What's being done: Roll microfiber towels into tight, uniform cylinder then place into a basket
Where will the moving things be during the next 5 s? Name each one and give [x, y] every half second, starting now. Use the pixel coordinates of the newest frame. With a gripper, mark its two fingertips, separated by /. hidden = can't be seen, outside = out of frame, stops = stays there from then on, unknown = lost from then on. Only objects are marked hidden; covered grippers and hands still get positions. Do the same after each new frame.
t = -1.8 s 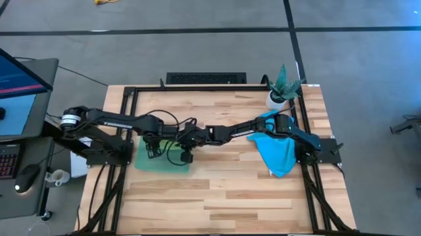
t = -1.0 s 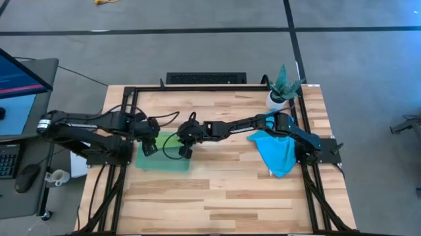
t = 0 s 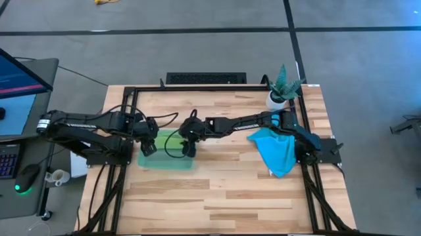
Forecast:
green plastic basket: [166, 149] [166, 149] [164, 149] [162, 149] [160, 149] stops
robot's left gripper: [151, 134]/[154, 140] [156, 140]/[159, 147] [159, 143]/[162, 149] [159, 143]/[161, 149] [159, 142]/[162, 149] [166, 141]/[168, 148] [195, 141]/[196, 148] [216, 147]/[217, 155] [219, 151]/[220, 159] stops
robot's right gripper: [180, 144]/[183, 135] [204, 155]/[203, 146] [203, 162]/[203, 153] [192, 155]/[193, 147] [186, 152]/[187, 144] [210, 152]/[210, 146] [240, 154]/[241, 149] [254, 148]/[256, 143] [265, 165]/[267, 161] [274, 175]/[277, 171] [278, 173]/[281, 168]

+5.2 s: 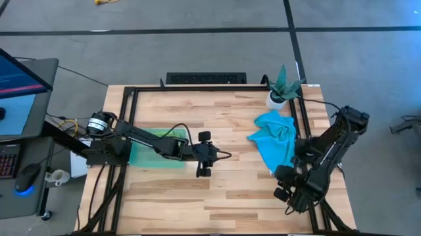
blue microfiber towel: [275, 143] [275, 143] [274, 144] [271, 146] [266, 157] [266, 158] [266, 158] [264, 160] [262, 162] [250, 162] [244, 166]
robot's left gripper: [221, 150]/[221, 157] [220, 150]/[221, 157] [222, 148]/[222, 155] [233, 148]/[233, 155] [240, 154]/[238, 161] [237, 154]/[235, 160] [237, 151]/[234, 157] [235, 158]/[235, 158] [228, 163]/[228, 163] [209, 184]/[209, 184] [204, 188]/[204, 188]
robot's right gripper: [276, 177]/[278, 172] [276, 178]/[279, 171] [276, 177]/[278, 173] [273, 184]/[273, 184] [269, 200]/[269, 200] [269, 201]/[269, 201] [268, 200]/[268, 200] [267, 199]/[267, 199] [264, 205]/[264, 205] [261, 204]/[261, 203] [255, 211]/[255, 210]

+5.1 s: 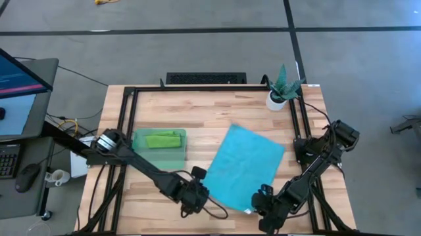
robot's left gripper: [204, 189]/[204, 189] [201, 187]/[201, 187] [204, 173]/[204, 173] [219, 152]/[219, 152] [223, 146]/[223, 146] [223, 144]/[223, 144] [221, 141]/[221, 144] [216, 159]/[215, 163] [223, 152]/[221, 156] [223, 148]/[221, 152] [224, 146]/[222, 149]
robot's right gripper: [254, 212]/[254, 212] [252, 220]/[252, 220] [256, 209]/[256, 208] [272, 186]/[273, 185] [275, 179]/[275, 179] [274, 176]/[275, 176] [273, 174]/[273, 173] [271, 172]/[272, 172] [270, 174]/[271, 173] stops

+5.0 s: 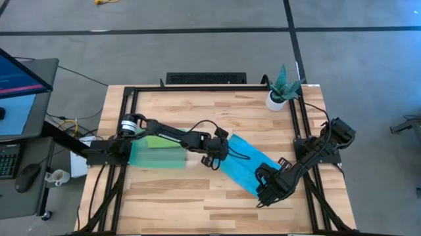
robot's left gripper: [224, 146]/[222, 149] [224, 146]/[223, 148] [224, 147]/[224, 147] [230, 140]/[230, 140] [229, 141]/[229, 141] [228, 135]/[228, 135] [229, 136]/[229, 136] [229, 137]/[229, 137] [229, 131]/[229, 137] [230, 139]/[230, 146] [230, 160]/[229, 167]
robot's right gripper: [270, 175]/[270, 175] [269, 175]/[270, 175] [270, 176]/[270, 175] [274, 172]/[274, 171] [273, 170]/[274, 170] [276, 169]/[276, 168] [275, 171]/[278, 168] [274, 172]/[279, 167] [273, 173]/[278, 168] [273, 172]/[278, 167] [264, 177]/[268, 171]

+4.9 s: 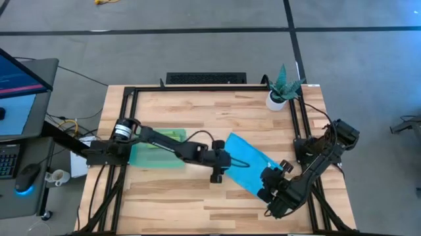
blue microfiber towel: [247, 166] [245, 165] [236, 152] [236, 152] [235, 152] [231, 153] [228, 154] [225, 155] [225, 155] [225, 155] [224, 159]
robot's left gripper: [230, 159]/[229, 167] [221, 156]/[221, 163] [217, 125]/[218, 132] [228, 158]/[229, 165] [224, 168]/[224, 175] [210, 165]/[208, 173] [208, 177]/[205, 184] [208, 177]/[206, 184] [211, 176]/[208, 183] [210, 176]/[209, 181] [209, 180]/[209, 182]
robot's right gripper: [264, 177]/[268, 172] [262, 174]/[266, 169] [261, 170]/[265, 165] [260, 171]/[264, 166] [260, 172]/[264, 167] [258, 171]/[262, 167] [245, 184]/[246, 178] [240, 191]/[239, 184] [239, 190]/[238, 182] [240, 186]/[240, 178] [242, 183]/[242, 182]

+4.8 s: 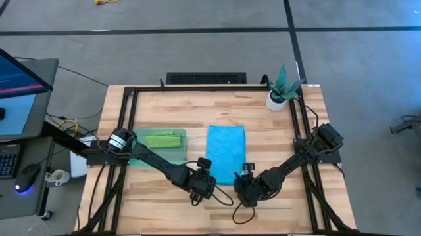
blue microfiber towel: [225, 155] [224, 164] [222, 170] [219, 173] [219, 168] [220, 164] stops
robot's left gripper: [210, 177]/[209, 180] [210, 187]/[210, 187] [207, 194]/[207, 194] [201, 183]/[201, 184] [200, 162]/[200, 162] [203, 153]/[203, 153] [203, 151]/[203, 152] [198, 153]/[198, 157] [196, 162]/[196, 166] [197, 161]/[197, 165] [203, 164]/[204, 169]
robot's right gripper: [241, 183]/[241, 181] [242, 191]/[242, 190] [242, 205]/[242, 205] [241, 189]/[241, 188] [238, 169]/[238, 168] [238, 159]/[239, 159] [238, 156]/[238, 156] [238, 155]/[238, 155] [238, 157]/[240, 153] [248, 154]/[250, 148] [250, 165]/[252, 160]

